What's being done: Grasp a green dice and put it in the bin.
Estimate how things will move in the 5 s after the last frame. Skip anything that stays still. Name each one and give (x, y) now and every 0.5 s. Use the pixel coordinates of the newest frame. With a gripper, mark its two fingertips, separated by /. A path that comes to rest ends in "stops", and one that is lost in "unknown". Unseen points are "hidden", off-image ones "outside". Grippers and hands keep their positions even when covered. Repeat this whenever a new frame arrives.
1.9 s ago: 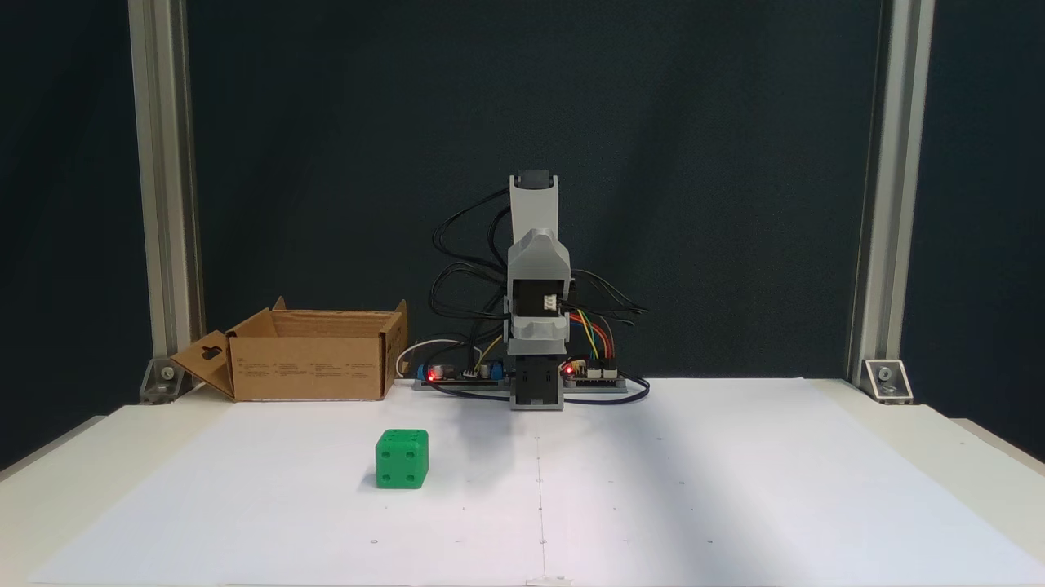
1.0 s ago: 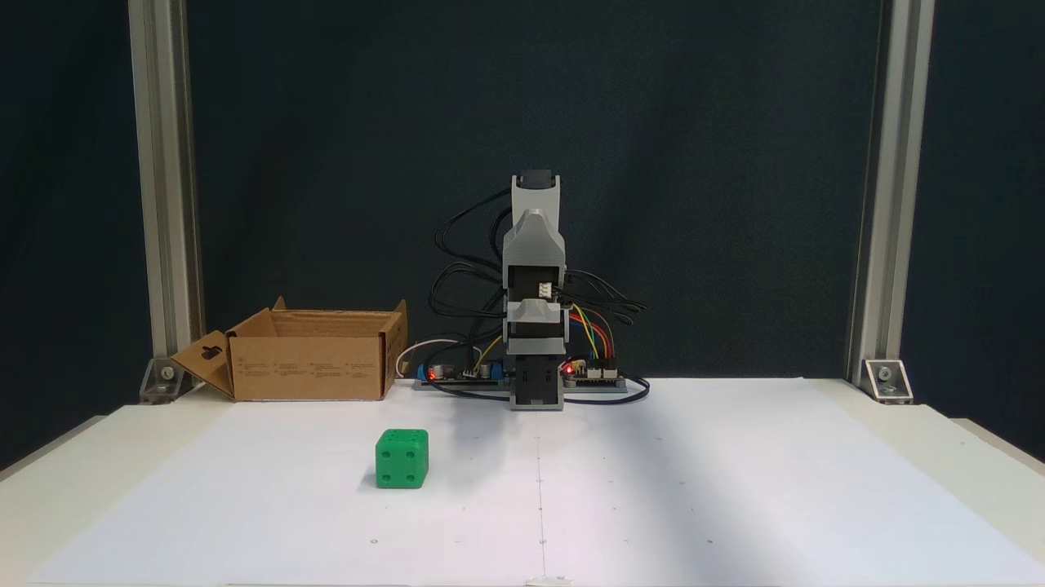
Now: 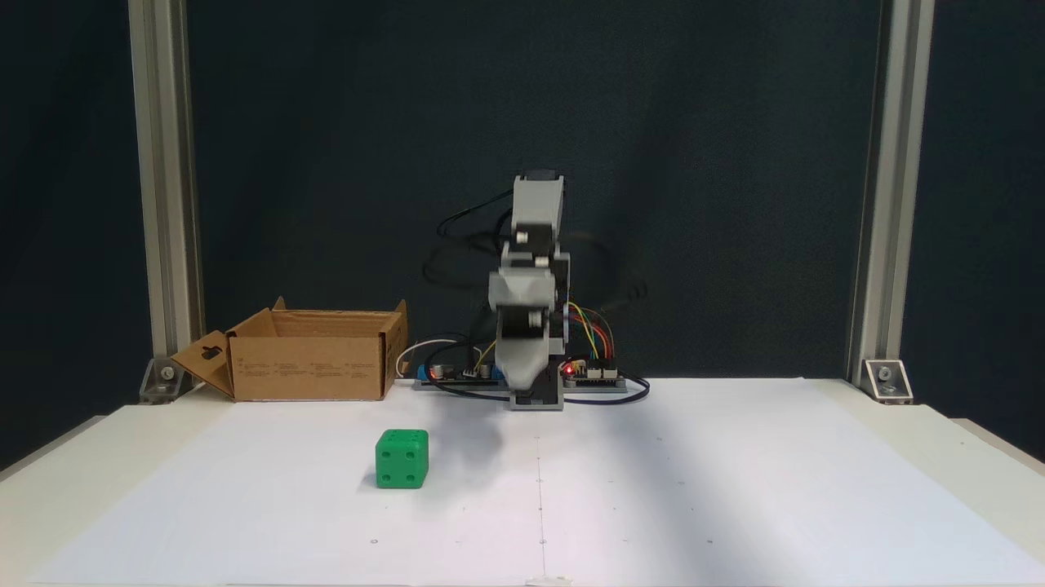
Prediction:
grey robot gripper: (518, 293)/(519, 385) (521, 173)/(522, 266) (495, 298)/(511, 318) (471, 320)/(484, 329) (447, 342)/(457, 339) (435, 359)/(447, 355) (422, 376)/(436, 371) (410, 401)/(426, 391) (400, 426)/(417, 413) (391, 447)/(411, 432) (389, 471)/(410, 450)

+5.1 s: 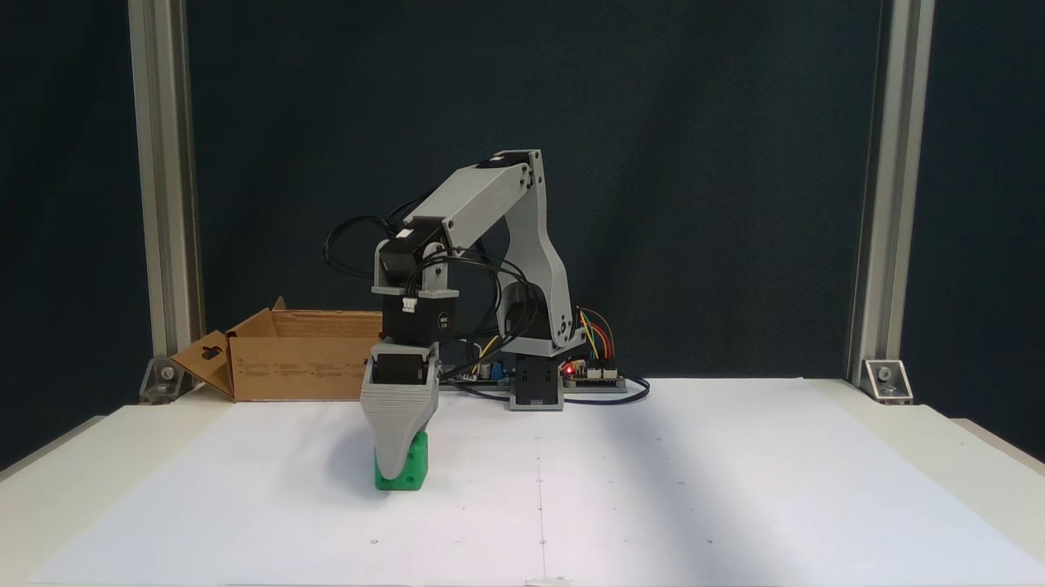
green dice: (402, 461) (404, 455) (410, 378) (417, 283) (382, 284) (338, 308) (302, 328) hidden hidden hidden hidden
grey robot gripper: (389, 476)/(410, 453) (390, 480)/(408, 457) (395, 399)/(414, 383) (401, 296)/(421, 289) (363, 290)/(393, 289) (315, 308)/(356, 312) (272, 309)/(322, 322) (252, 239)/(301, 277) (256, 168)/(309, 239) (503, 127)/(511, 233) (565, 178)/(557, 256)

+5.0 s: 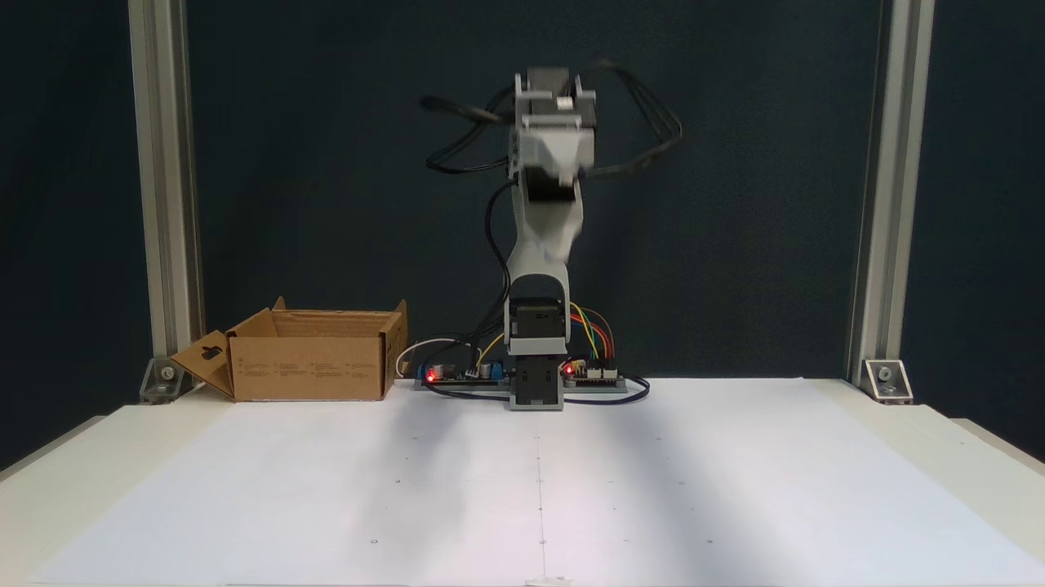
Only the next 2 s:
grey robot gripper: (565, 178)/(557, 256) (542, 334)/(539, 393) (534, 276)/(534, 369) (537, 305)/(536, 400) (537, 298)/(536, 391)

